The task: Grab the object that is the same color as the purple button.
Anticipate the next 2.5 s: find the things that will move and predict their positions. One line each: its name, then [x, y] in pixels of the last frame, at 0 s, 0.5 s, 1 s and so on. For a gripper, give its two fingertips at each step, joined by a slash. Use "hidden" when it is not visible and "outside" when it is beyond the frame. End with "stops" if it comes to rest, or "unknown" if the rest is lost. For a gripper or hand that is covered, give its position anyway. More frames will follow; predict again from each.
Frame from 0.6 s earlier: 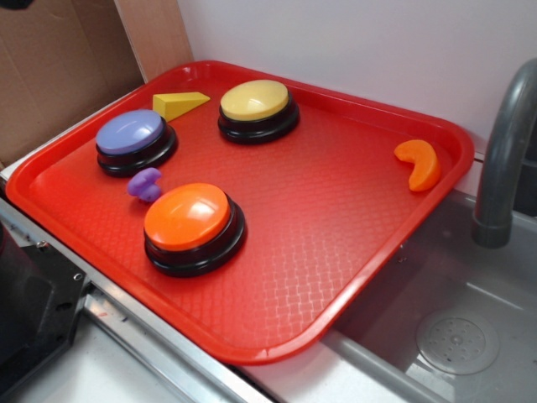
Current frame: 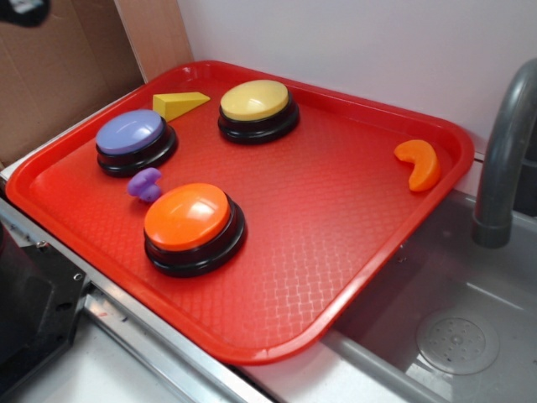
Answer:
purple toy mushroom: [145, 185] [145, 185] [145, 185] [146, 185] [147, 175] [148, 154]
robot's right gripper: outside/[43, 18] [65, 91]/[130, 83] [101, 155]/[166, 139] [123, 196]/[184, 178] [132, 197]/[177, 181] [151, 144]/[194, 137]

